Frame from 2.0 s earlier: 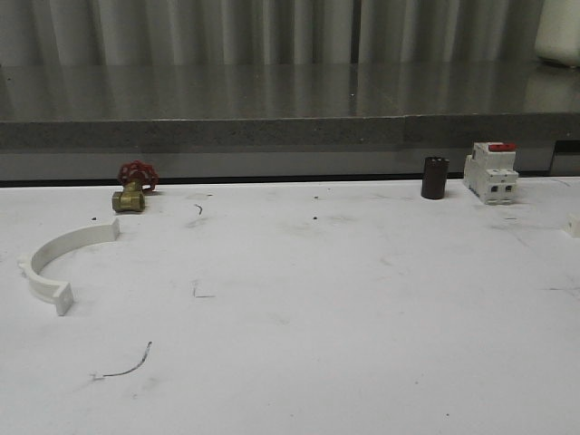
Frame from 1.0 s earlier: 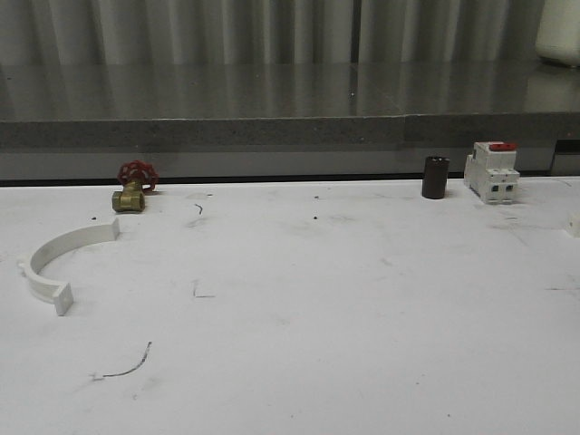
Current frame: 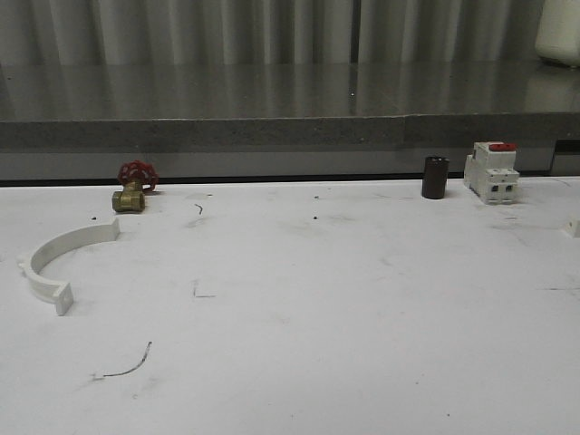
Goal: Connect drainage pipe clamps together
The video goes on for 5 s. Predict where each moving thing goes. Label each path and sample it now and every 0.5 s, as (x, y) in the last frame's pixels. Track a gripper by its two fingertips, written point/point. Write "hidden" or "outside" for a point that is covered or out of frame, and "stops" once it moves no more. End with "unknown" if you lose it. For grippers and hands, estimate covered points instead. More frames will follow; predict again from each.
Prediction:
white half-ring pipe clamp: (65, 265) (65, 265) (65, 265) (65, 265) (65, 265) (82, 257) (124, 237) (183, 237) (254, 251) (325, 266) (356, 272)
robot's left gripper: outside outside outside outside/(32, 224) (12, 258)/(59, 259) (23, 268)/(49, 268) (37, 266)/(52, 266) (200, 202)/(214, 205) (308, 239)/(324, 239) (307, 265)/(323, 265) (300, 264)/(330, 263)

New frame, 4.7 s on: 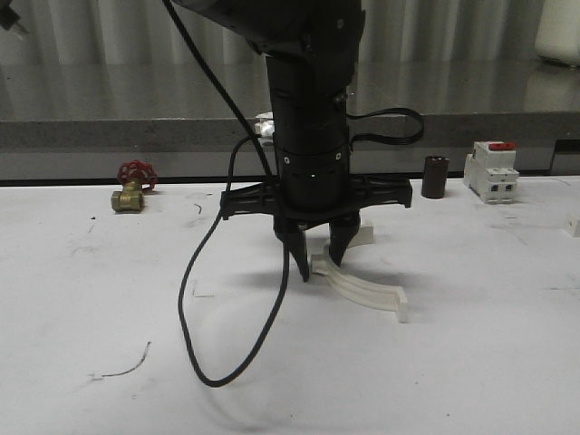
white half-ring pipe clamp: (574, 226) (574, 226) (574, 226) (574, 226) (574, 226) (574, 226) (574, 226) (574, 226) (574, 226) (574, 226) (571, 114)
robot's left gripper: (303, 266)/(327, 265) (315, 223)/(346, 224) outside outside outside outside stops

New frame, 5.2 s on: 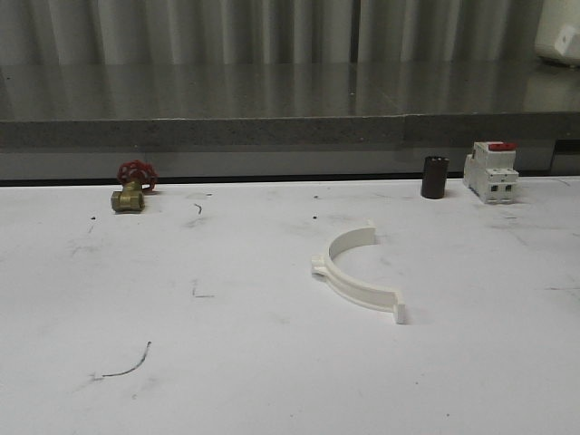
white half-ring pipe clamp: (569, 42) (557, 4) (473, 147) (430, 239) (424, 260) (421, 266) (421, 266) (420, 272) stops
robot's right gripper: outside outside (492, 156)/(519, 155) (451, 238)/(474, 238) (446, 260)/(468, 259) (443, 262)/(466, 262) (443, 262)/(465, 262) (435, 259)/(473, 259) (533, 67)/(577, 61) outside outside

